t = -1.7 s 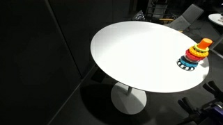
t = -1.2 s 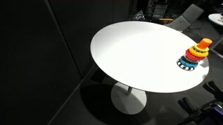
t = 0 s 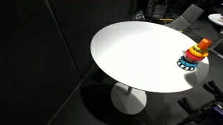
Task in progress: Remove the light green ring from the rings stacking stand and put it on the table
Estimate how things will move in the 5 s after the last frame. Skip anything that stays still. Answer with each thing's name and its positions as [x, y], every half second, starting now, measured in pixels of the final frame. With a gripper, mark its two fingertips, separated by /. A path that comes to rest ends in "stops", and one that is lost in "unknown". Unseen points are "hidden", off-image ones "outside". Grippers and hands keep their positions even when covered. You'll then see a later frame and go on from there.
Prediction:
light green ring: [201, 48] [201, 48] [201, 48] [201, 48] [201, 48] [201, 48] [201, 48] [201, 48] [201, 48] [203, 43] [207, 36]
gripper: outside/[220, 38] [222, 36]/[212, 41] [217, 37]/[207, 43] [213, 39]/[204, 45] [210, 41]/[201, 47] [208, 43]/[200, 49] [206, 44]/[198, 50] [203, 46]/[196, 52] [203, 46]/[196, 51] [204, 43]/[197, 48] [210, 36]/[203, 41]

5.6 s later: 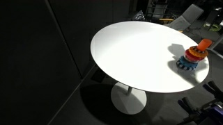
light green ring: [211, 27] [213, 32] [209, 41] hidden hidden hidden hidden hidden hidden hidden hidden
gripper: [216, 26]/[207, 30] [217, 31]/[206, 34] [215, 39]/[205, 42] [209, 44]/[199, 48] [202, 48]/[192, 51] [203, 47]/[190, 52] [206, 46]/[193, 52] [207, 38]/[194, 44] [208, 28]/[194, 36] [211, 23]/[199, 30] [211, 22]/[202, 27]

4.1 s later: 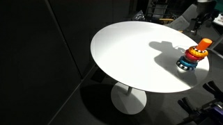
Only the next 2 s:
gripper: [208, 27]/[195, 35] [211, 22]/[199, 29] [211, 22]/[203, 27] outside/[218, 21] outside

